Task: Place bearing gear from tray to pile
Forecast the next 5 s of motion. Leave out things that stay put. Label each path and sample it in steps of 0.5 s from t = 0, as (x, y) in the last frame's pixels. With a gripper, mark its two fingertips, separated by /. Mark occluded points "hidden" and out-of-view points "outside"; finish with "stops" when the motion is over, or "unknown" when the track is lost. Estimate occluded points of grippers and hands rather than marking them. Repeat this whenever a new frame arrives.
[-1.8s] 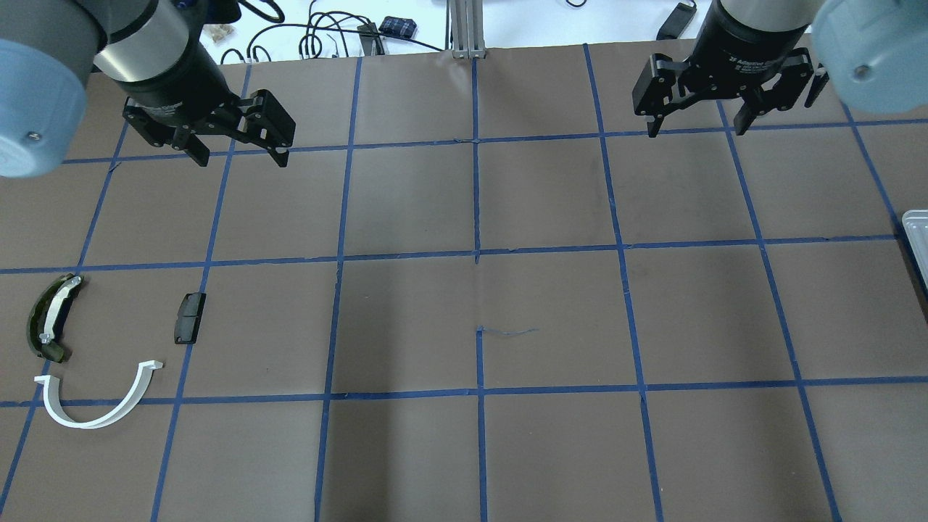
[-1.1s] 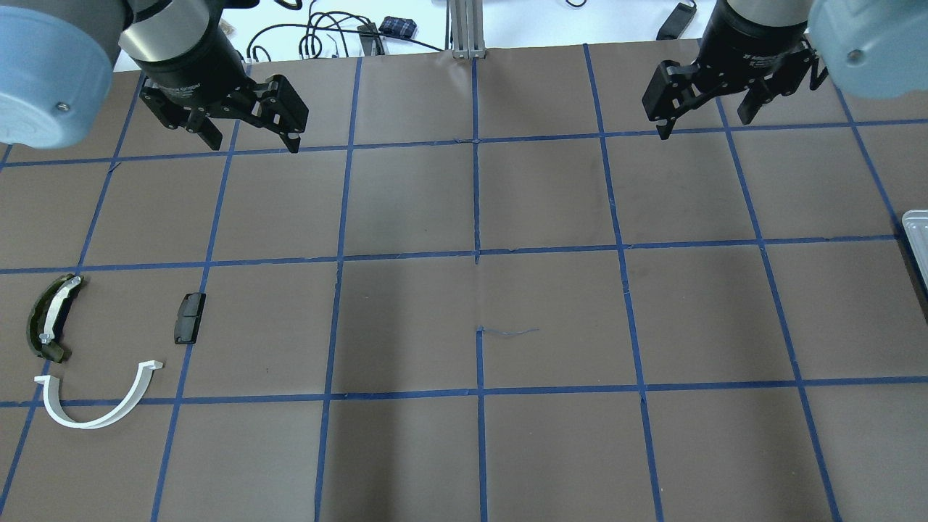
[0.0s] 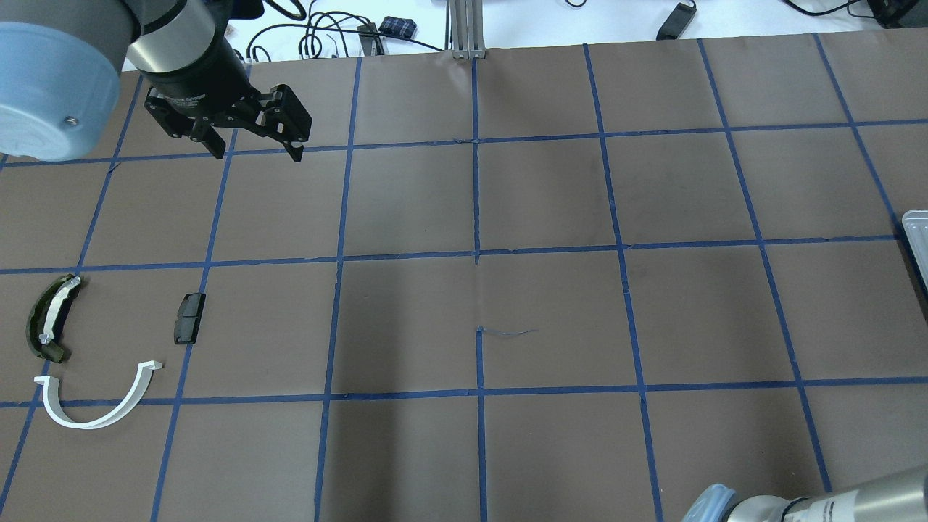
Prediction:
small black bearing gear: hidden hidden hidden hidden hidden hidden hidden (775, 204) (583, 242) (482, 272) (496, 285)
robot's right gripper: outside outside outside outside outside outside outside (764, 187)/(771, 177) (547, 243)/(556, 235) (477, 268)/(486, 261) (504, 258)/(535, 230)

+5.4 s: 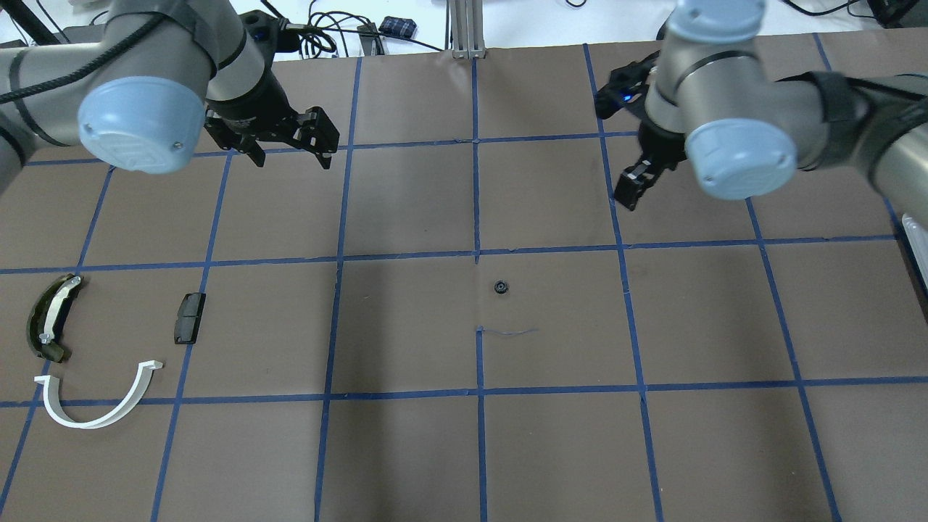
small black bearing gear: (500, 287) (500, 287) (500, 287) (500, 287) (500, 287) hidden (461, 246) (328, 226) (172, 249) (137, 294) (141, 298)
small black bearing gear: hidden hidden hidden hidden hidden hidden hidden hidden (586, 230) (482, 257) (485, 253)
robot's left gripper: (266, 161)/(327, 164) (368, 181)/(423, 180) (451, 238)/(505, 235) (471, 277)/(522, 273) (482, 289)/(514, 288) (492, 285)/(508, 285) (447, 243)/(464, 243) (290, 211)/(307, 214) (150, 252)/(166, 256) (126, 294)/(141, 297) (127, 301)/(142, 303)
robot's right gripper: (632, 205)/(672, 169) (844, 199)/(895, 171) outside outside outside outside outside (762, 202)/(773, 196) (570, 232)/(583, 229) (475, 259)/(489, 257) (467, 248)/(489, 244)

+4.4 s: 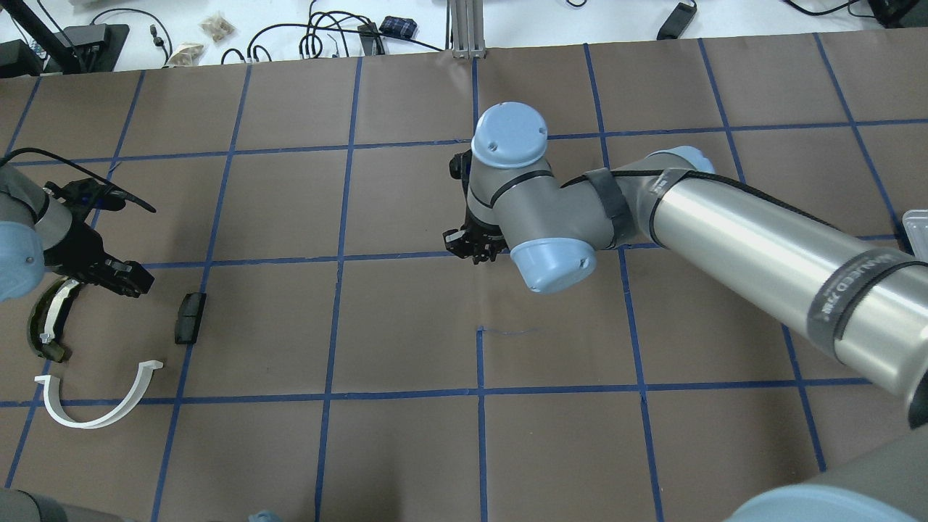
small black bearing gear: (481, 258) (484, 254) (487, 250) (489, 248) (489, 248) (489, 248) (489, 248) (491, 248) (439, 206) (300, 194) (171, 239)
robot's left gripper: (129, 291)/(144, 294) (126, 300)/(141, 302) (127, 289)/(148, 292) (174, 212)/(220, 221) (318, 207)/(372, 206) (424, 239)/(474, 231) (464, 255)/(508, 248) (483, 248)/(497, 246) (449, 206)/(462, 205) (294, 189)/(307, 191) (167, 240)/(179, 241)
robot's right gripper: (480, 257)/(494, 255) (468, 252)/(485, 248) (492, 205)/(546, 197) (575, 172)/(639, 164) (619, 159)/(685, 149) (635, 163)/(714, 166) (638, 186)/(718, 192) (660, 125)/(742, 134) (663, 103)/(744, 112) (654, 107)/(732, 115) (655, 100)/(734, 108)

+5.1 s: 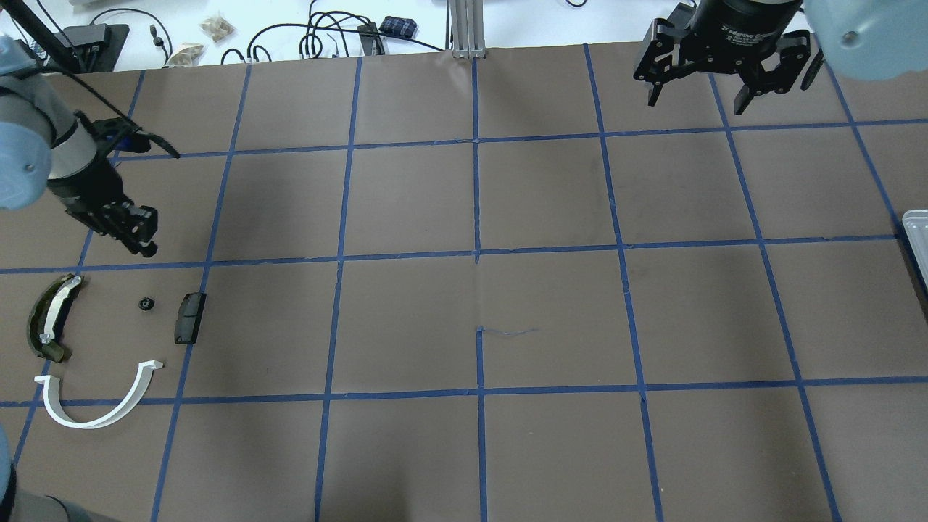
small black bearing gear: (144, 251) (132, 271) (120, 292) (130, 297) stops
robot's left gripper: (143, 250)/(155, 252) (93, 290)/(103, 292) (114, 295)/(124, 296) (120, 293)/(132, 295) (128, 263)/(150, 268) (192, 210)/(220, 213) (236, 187)/(282, 190) (227, 174)/(284, 176) (207, 161)/(281, 163) (201, 165)/(276, 162) (202, 167)/(277, 164)

